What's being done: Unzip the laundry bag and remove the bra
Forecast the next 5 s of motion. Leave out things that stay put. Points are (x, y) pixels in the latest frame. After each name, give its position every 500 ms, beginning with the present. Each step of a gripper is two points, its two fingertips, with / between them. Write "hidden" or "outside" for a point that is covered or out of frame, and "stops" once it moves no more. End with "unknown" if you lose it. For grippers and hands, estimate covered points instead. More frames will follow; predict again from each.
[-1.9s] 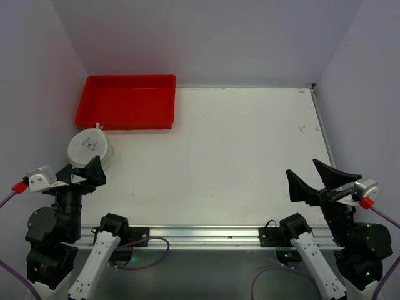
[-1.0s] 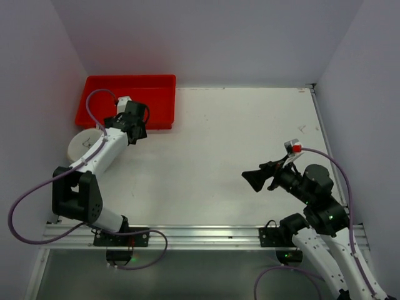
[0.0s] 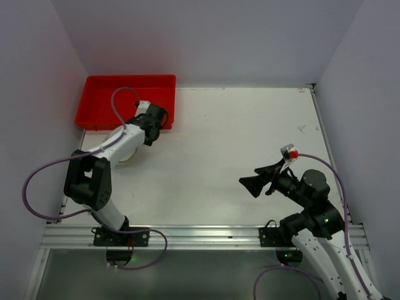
round white mesh laundry bag: (121, 146) (192, 161) (194, 165) (194, 166) (194, 166) (194, 166) (194, 166) (193, 164) (193, 159) (202, 152) (205, 151)
robot's left gripper: (132, 140)/(132, 140) (199, 165)/(209, 171) (191, 143)/(214, 151) (188, 137)/(207, 145) (195, 136)/(210, 145) (196, 138)/(209, 148) (170, 158)/(190, 157) (179, 177)/(194, 169) (182, 165)/(182, 165) (185, 155)/(185, 155) (183, 151)/(198, 145)
robot's right gripper: (240, 179)/(254, 171) (241, 176)/(256, 170) (239, 168)/(250, 166) (219, 164)/(228, 163) (213, 163)/(218, 162) (213, 164)/(216, 163) (215, 163)/(215, 163) (207, 167)/(207, 167) (211, 168)/(211, 168) (219, 164)/(219, 164) (214, 170)/(214, 170)

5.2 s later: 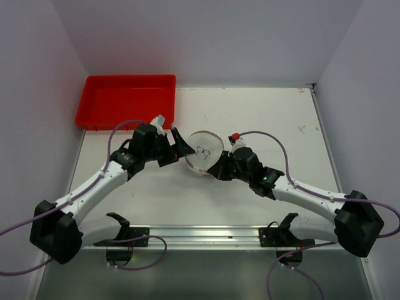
robot's left gripper: (179, 159)/(194, 152) (188, 165)/(192, 162) (183, 158)/(183, 158) (190, 148)/(194, 147) (178, 158)/(192, 151) (191, 160)/(191, 160) (187, 154)/(187, 154) (183, 143)/(198, 138) (186, 161)/(191, 158) (186, 156)/(186, 156) (190, 134)/(197, 134)
robot's right gripper: (209, 171)/(209, 171) (198, 172)/(198, 172) (215, 169)/(215, 169) (216, 167)/(216, 167) (197, 163)/(197, 163) (199, 167)/(199, 167) (225, 159)/(225, 159) (207, 165)/(207, 165) (195, 166)/(195, 166) (225, 164)/(225, 164) (217, 166)/(217, 166)

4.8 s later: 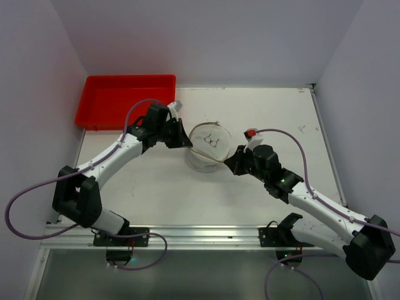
round white mesh laundry bag: (208, 147) (207, 151) (205, 153) (204, 152) (202, 154) (201, 154) (201, 155) (200, 155) (200, 155) (201, 155) (209, 165)
robot's left gripper: (191, 145)/(191, 145) (178, 143)/(195, 138) (189, 159)/(192, 158) (184, 155)/(184, 155) (185, 158)/(185, 158) (183, 159)/(183, 159) (186, 158)/(186, 158) (185, 157)/(188, 156) (183, 156)/(190, 155) (188, 154)/(191, 154) (184, 167)/(184, 167)
robot's right gripper: (226, 161)/(226, 161) (198, 167)/(198, 167) (195, 168)/(195, 168) (220, 157)/(220, 157) (225, 156)/(227, 156) (202, 157)/(215, 147) (194, 167)/(202, 157) (199, 163)/(199, 163) (202, 160)/(202, 160) (211, 155)/(211, 155) (244, 177)/(254, 181)

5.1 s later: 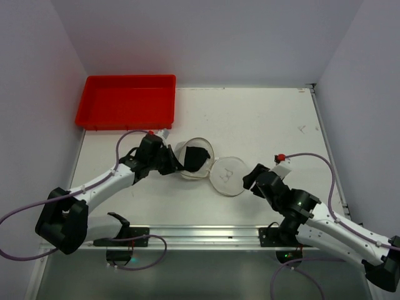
black bra: (196, 159) (196, 160) (196, 162) (196, 162) (196, 162) (196, 162) (196, 162) (195, 159) (155, 95) (115, 74) hidden
robot's left gripper: (184, 168)/(184, 168) (183, 172)/(183, 172) (182, 177)/(182, 177) (182, 176)/(182, 176) (168, 164)/(183, 160) (193, 145)/(210, 147) (196, 157)/(209, 161) (200, 158)/(200, 158) (162, 89)/(162, 89) (114, 63)/(114, 63) (105, 89)/(109, 88)
robot's right gripper: (244, 177)/(257, 183) (222, 167)/(236, 172) (207, 171)/(218, 176) (212, 172)/(212, 172) (214, 167)/(214, 167) (218, 163)/(229, 167) (229, 169)/(240, 175) stops

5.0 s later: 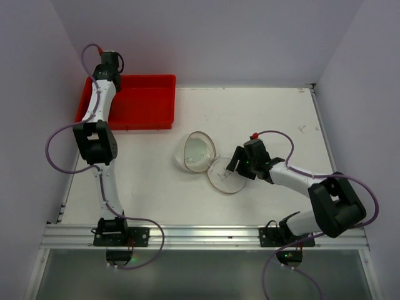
round white mesh laundry bag: (209, 163) (209, 163) (209, 163) (210, 164) (211, 168) (212, 170) (212, 173) (213, 177) (217, 179) (225, 174) (215, 175)
pale mint bra: (194, 152) (194, 152) (194, 153) (195, 155) (196, 159) (196, 162) (197, 165) (198, 167) (202, 170) (213, 165) (208, 131)
robot's left gripper: (105, 90)/(111, 90) (131, 87)/(150, 85) (208, 138)/(213, 140) (198, 150)/(204, 152) (187, 156)/(204, 160) (199, 158)/(199, 158) (198, 161)/(198, 161) (200, 163)/(200, 163) (199, 170)/(199, 170) (218, 173)/(218, 173) (210, 131)/(210, 131)
robot's right gripper: (228, 168)/(240, 173) (228, 169)/(240, 173) (229, 171)/(241, 176) (228, 171)/(240, 175) (225, 172)/(237, 176) (223, 169)/(235, 173) (211, 158)/(223, 162) (212, 164)/(212, 164) (221, 163)/(221, 163) (219, 163)/(219, 163) (221, 174)/(221, 174)

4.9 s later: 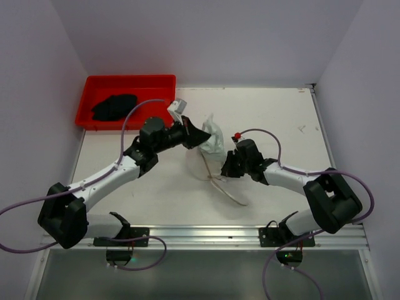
round white mesh laundry bag: (216, 174) (214, 182) (215, 182) (215, 182) (214, 183) (213, 183) (210, 179) (209, 178) (210, 175) (213, 167) (224, 166)
pale mint bra: (212, 138) (178, 86) (157, 93) (151, 101) (154, 103) stops
robot's left gripper: (211, 135)/(211, 135) (181, 77)/(181, 77) (155, 81)/(155, 81) (153, 97)/(157, 98) (165, 88)/(185, 95) (190, 144)/(200, 149) (180, 169)/(182, 169) (175, 177)/(177, 176) (172, 174)/(173, 174) (177, 171)/(177, 171) (202, 171)/(202, 171)
robot's right gripper: (220, 173)/(220, 173) (226, 176)/(226, 176) (227, 173)/(227, 173) (226, 174)/(226, 174) (216, 166)/(231, 166) (214, 186)/(229, 187) (214, 187)/(228, 192) (221, 157)/(236, 161) (235, 175)/(244, 179) (245, 171)/(245, 171) (250, 157)/(250, 157)

